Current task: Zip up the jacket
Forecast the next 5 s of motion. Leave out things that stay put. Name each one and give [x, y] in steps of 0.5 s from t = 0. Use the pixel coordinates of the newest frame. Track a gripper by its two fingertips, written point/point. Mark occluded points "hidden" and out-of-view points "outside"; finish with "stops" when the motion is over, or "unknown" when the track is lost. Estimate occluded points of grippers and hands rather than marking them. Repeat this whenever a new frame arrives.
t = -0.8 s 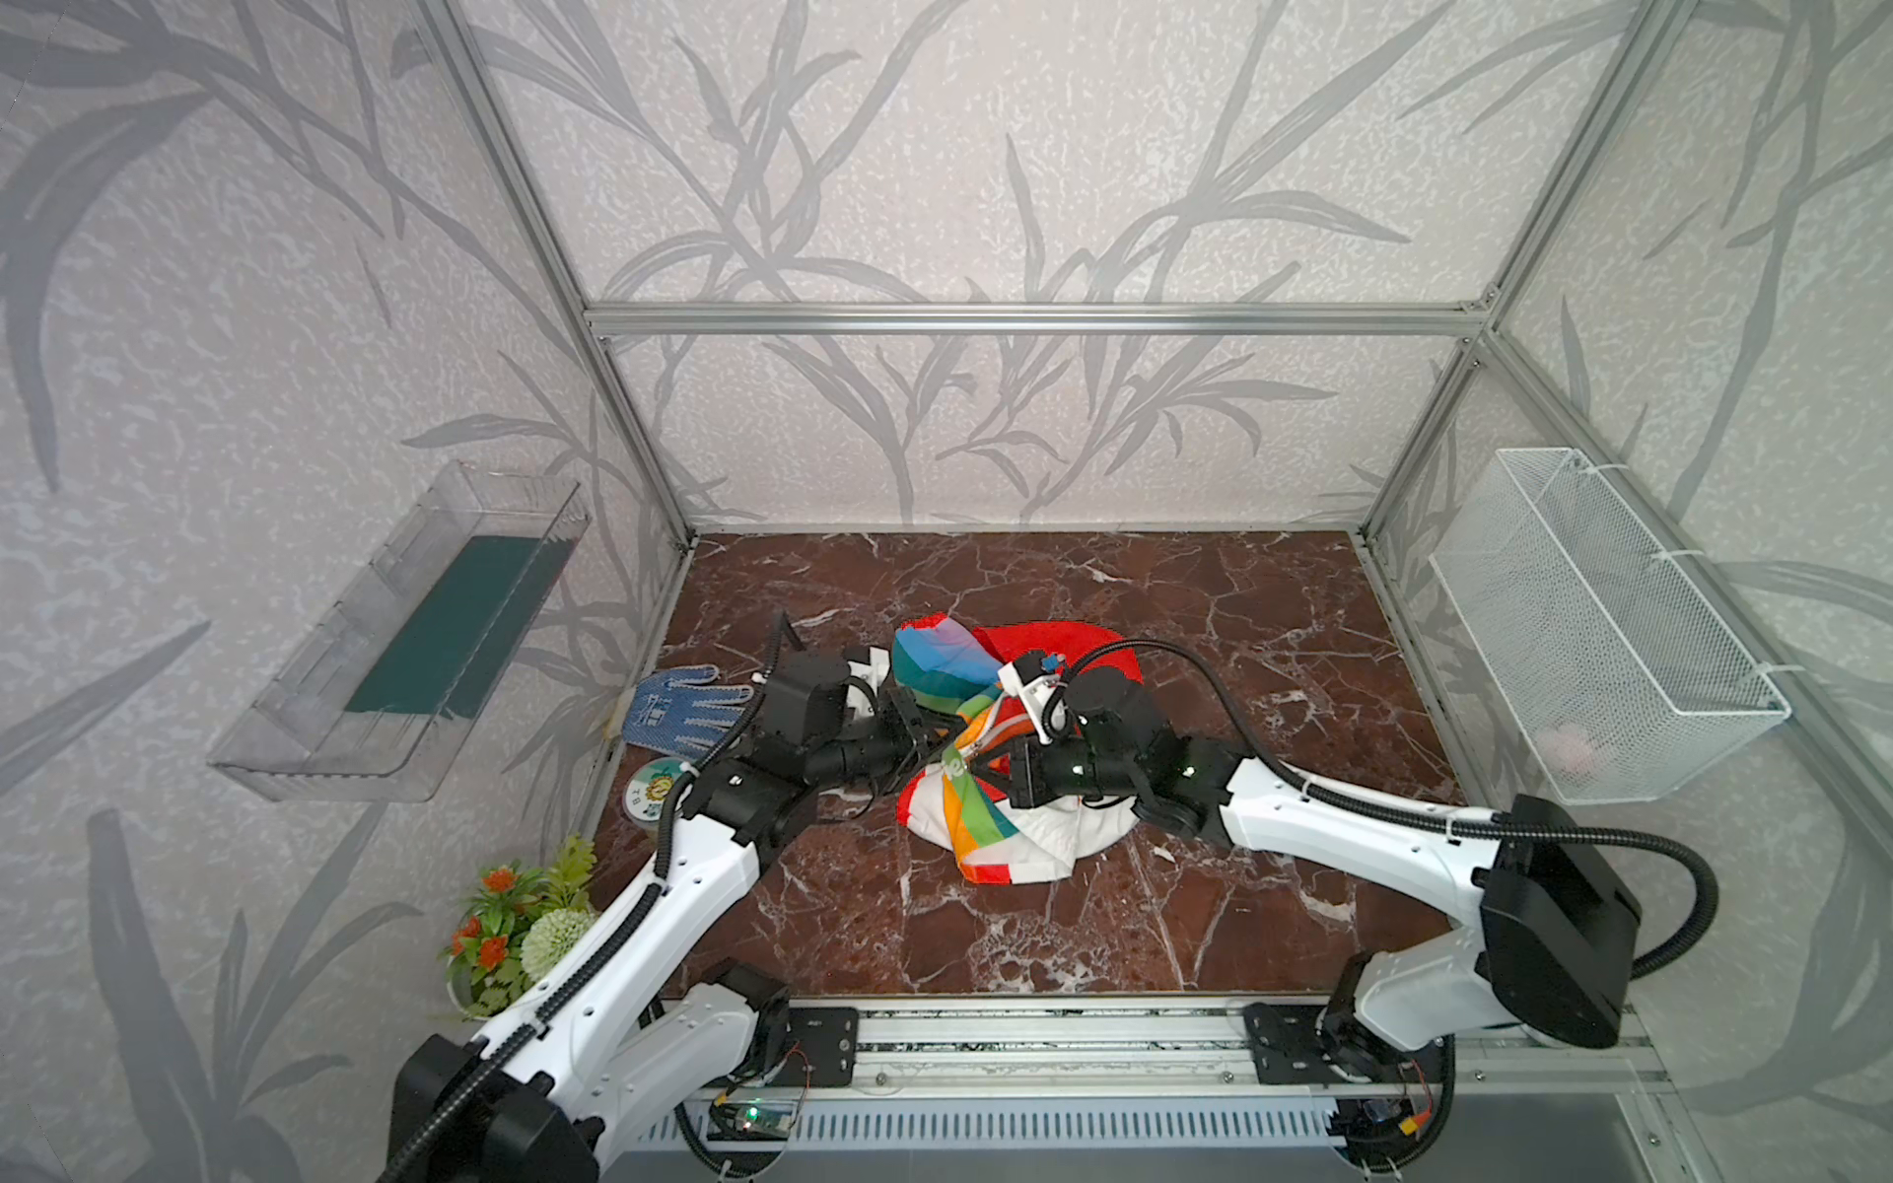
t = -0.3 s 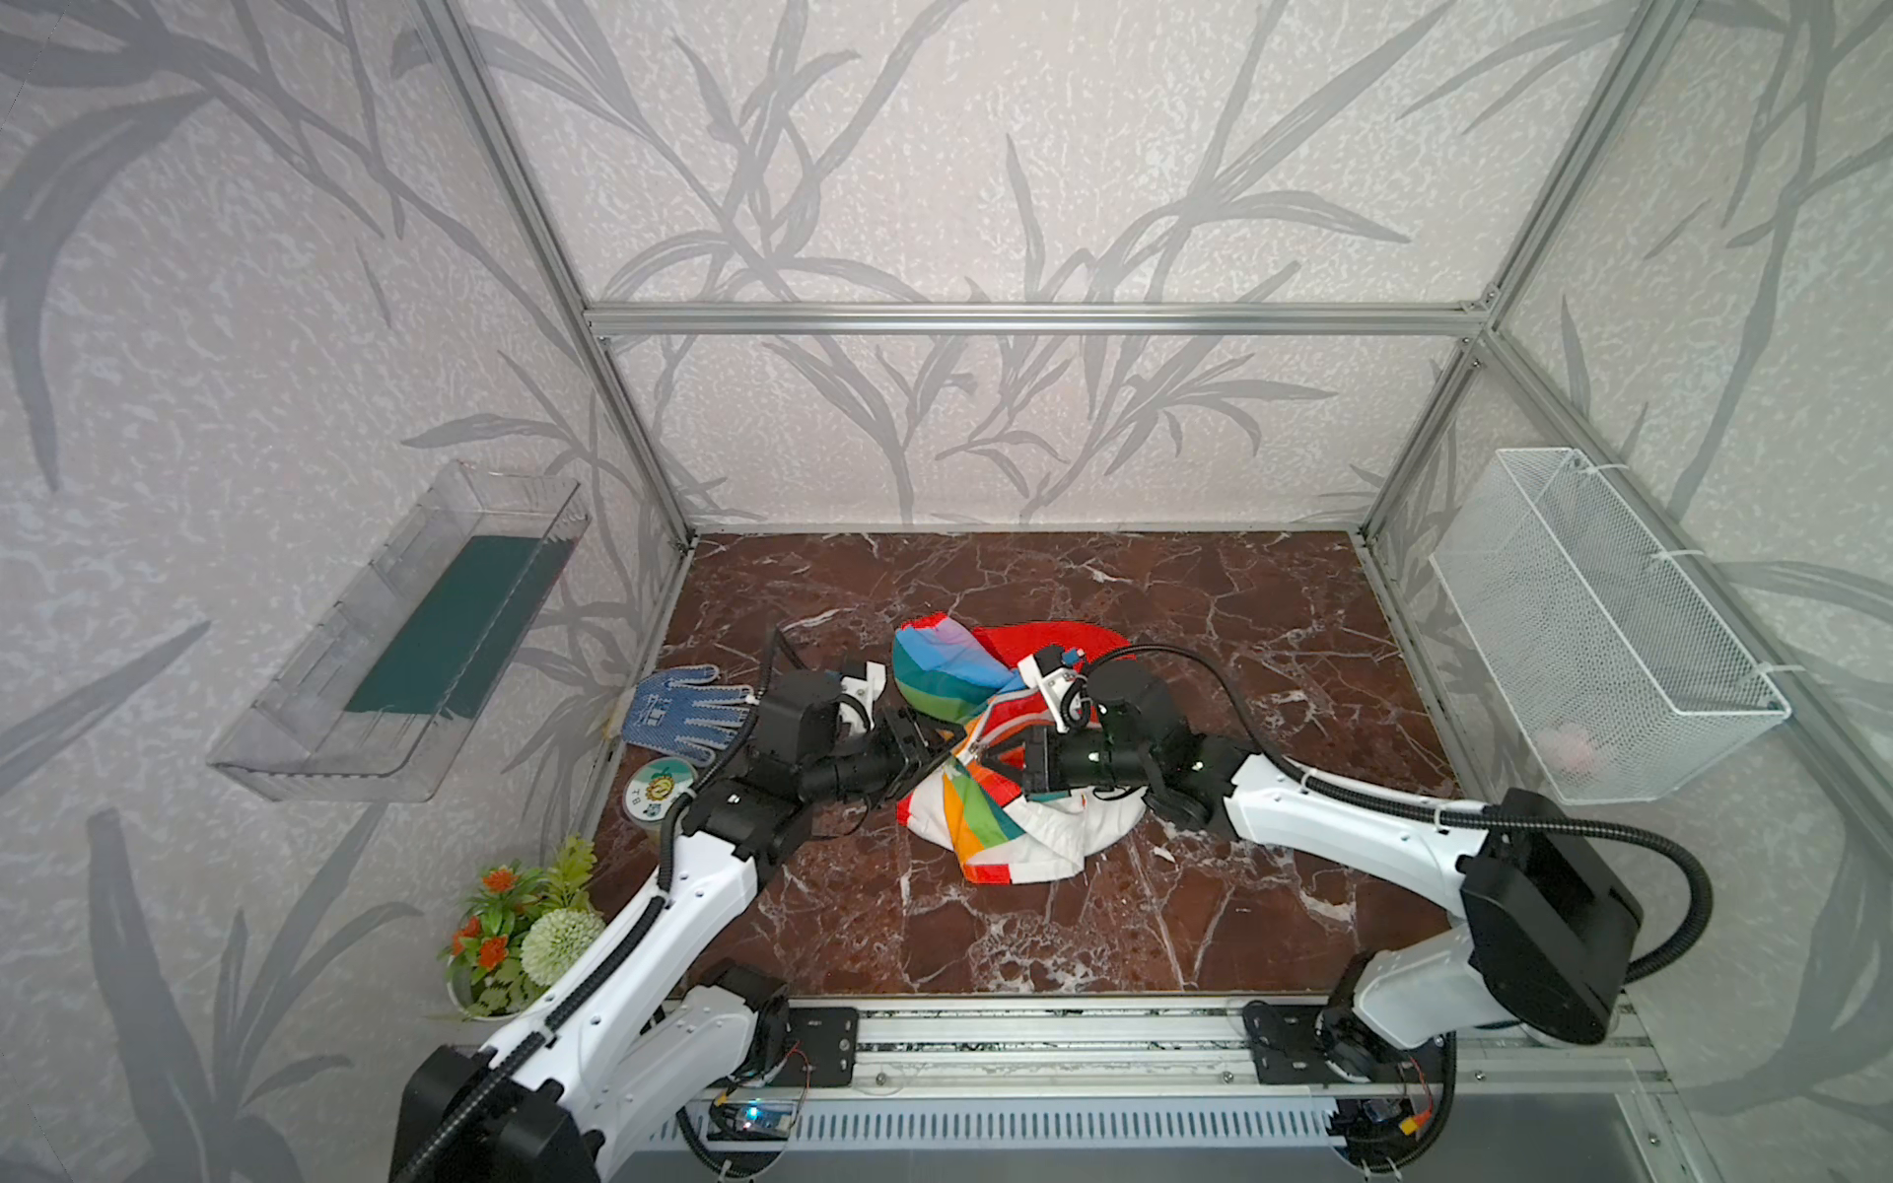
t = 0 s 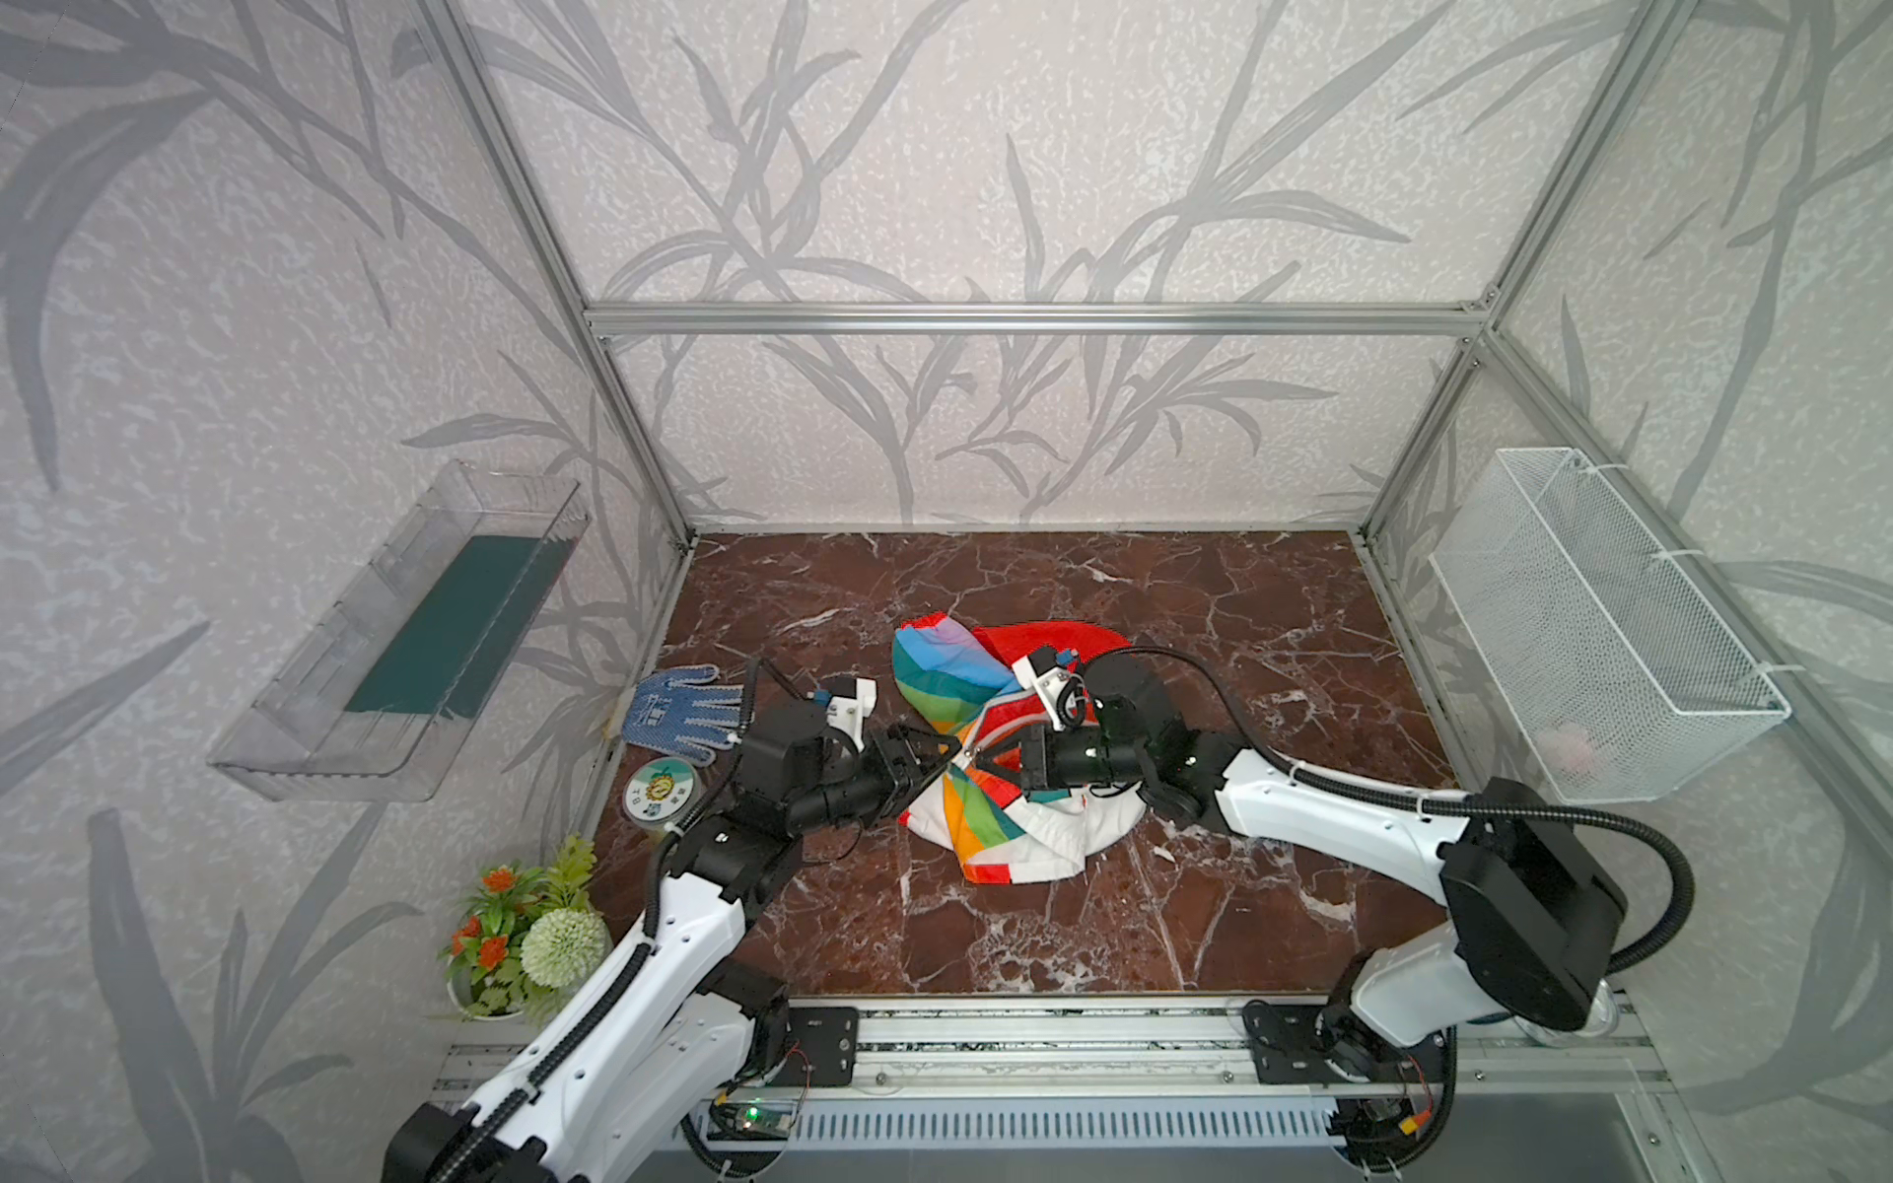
robot's left gripper: [944, 762]/[958, 743] [953, 759]/[958, 749] [954, 752]/[954, 752] [947, 766]/[954, 756] [960, 739]/[970, 723] [965, 751]/[976, 734] [972, 740]/[976, 732] [974, 733]/[974, 732] [965, 751]/[966, 751] [934, 756]/[934, 755] [917, 618]/[918, 618]
robot's right gripper: [977, 762]/[978, 762] [975, 762]/[976, 762] [979, 761]/[980, 761] [993, 737]/[994, 737] [992, 741]/[993, 741] [989, 739]/[990, 740] [987, 741]/[988, 741] [985, 741]/[986, 741] [989, 750]/[990, 750] [1002, 740]/[1003, 740] [1047, 628]/[1048, 628]

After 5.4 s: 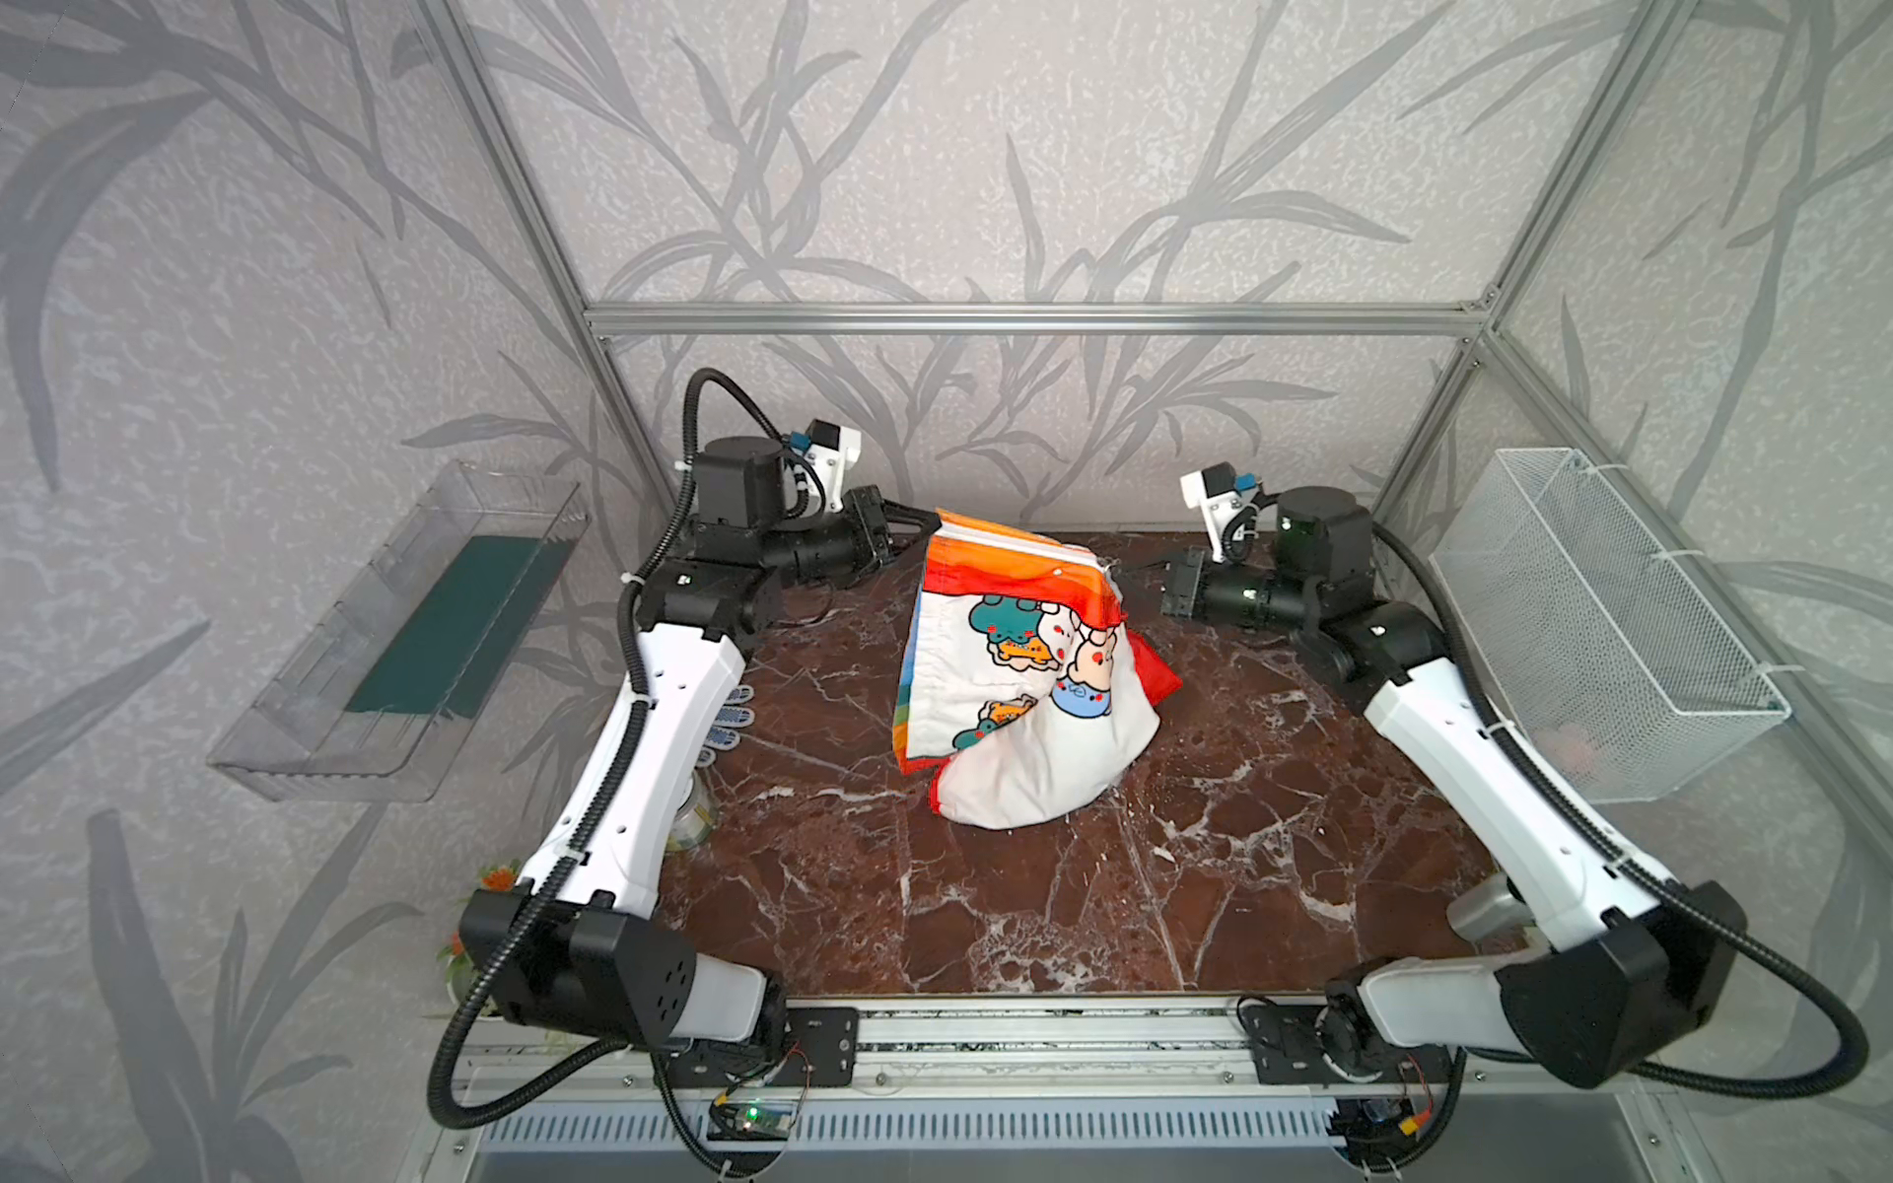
rainbow, red and white jacket: [1023, 668] [1071, 665] [1038, 742] [1013, 748] [1012, 733] [1006, 736] [1008, 741] [1017, 740] stops
robot's left gripper: [931, 521]/[931, 520] [901, 537]/[901, 537] [858, 730]/[859, 730] [805, 755]/[805, 755] [811, 706]/[812, 705] [821, 694]/[821, 693] [825, 727]/[826, 726] [806, 743]/[837, 717] [779, 673]/[844, 653] [754, 650]/[826, 649] [753, 672]/[824, 669]
robot's right gripper: [1115, 572]/[1116, 572] [1162, 589]/[1162, 589] [1089, 758]/[1090, 759] [1058, 736]/[1060, 736] [1087, 668]/[1088, 669] [1116, 692]/[1117, 692] [1110, 721]/[1111, 721] [1111, 736]/[1137, 747] [1177, 681]/[1245, 697] [1223, 669]/[1298, 668] [1232, 699]/[1306, 699]

